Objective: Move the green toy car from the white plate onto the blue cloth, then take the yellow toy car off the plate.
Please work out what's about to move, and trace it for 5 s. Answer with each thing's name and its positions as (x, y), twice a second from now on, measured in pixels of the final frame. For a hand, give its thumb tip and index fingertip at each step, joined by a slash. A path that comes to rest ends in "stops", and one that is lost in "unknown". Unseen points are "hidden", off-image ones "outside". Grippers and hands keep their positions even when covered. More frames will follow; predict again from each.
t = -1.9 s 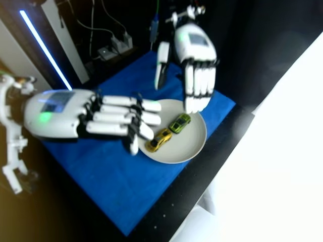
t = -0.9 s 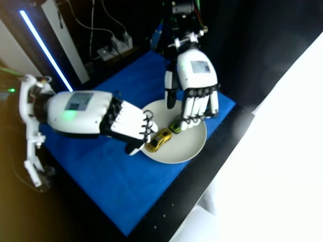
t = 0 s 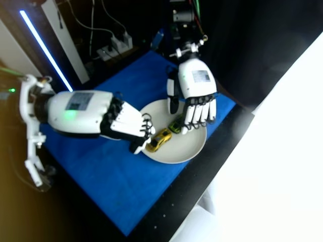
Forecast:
green toy car: (180, 123) (180, 123) (180, 123) (179, 120) (178, 117) (170, 97) (159, 78) (148, 74) (152, 77) stops
left robot hand: (135, 152)/(148, 143) (133, 153)/(146, 142) (133, 152)/(146, 142) (132, 152)/(146, 142) (132, 152)/(145, 141) (132, 151)/(145, 140) (133, 151)/(145, 140) (132, 150)/(145, 139) (135, 151)/(148, 140) (148, 157)/(159, 147) (160, 162)/(170, 154)
right robot hand: (173, 113)/(184, 133) (171, 114)/(183, 135) (171, 115)/(183, 135) (171, 115)/(184, 132) (170, 115)/(185, 129) (162, 96)/(172, 103) (151, 77)/(158, 81) (136, 71)/(144, 78) (127, 66)/(145, 86) (136, 63)/(157, 81) (145, 61)/(169, 76)

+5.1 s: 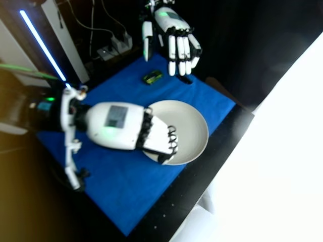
yellow toy car: hidden hidden hidden hidden (160, 141) (160, 141) (161, 144) (163, 148) (157, 145) (138, 134) (119, 124)
left robot hand: (163, 163)/(173, 155) (167, 164)/(175, 156) (171, 164)/(178, 158) (172, 163)/(180, 157) (173, 161)/(182, 156) (173, 161)/(182, 156) (173, 162)/(180, 157) (172, 162)/(177, 157) (164, 159)/(169, 154) (137, 146)/(146, 142) (110, 134)/(122, 130)
right robot hand: (147, 60)/(172, 75) (147, 61)/(170, 75) (146, 63)/(168, 76) (147, 63)/(168, 76) (148, 63)/(168, 76) (149, 63)/(168, 75) (155, 64)/(163, 68) (153, 64)/(165, 73) (156, 63)/(163, 65) stops

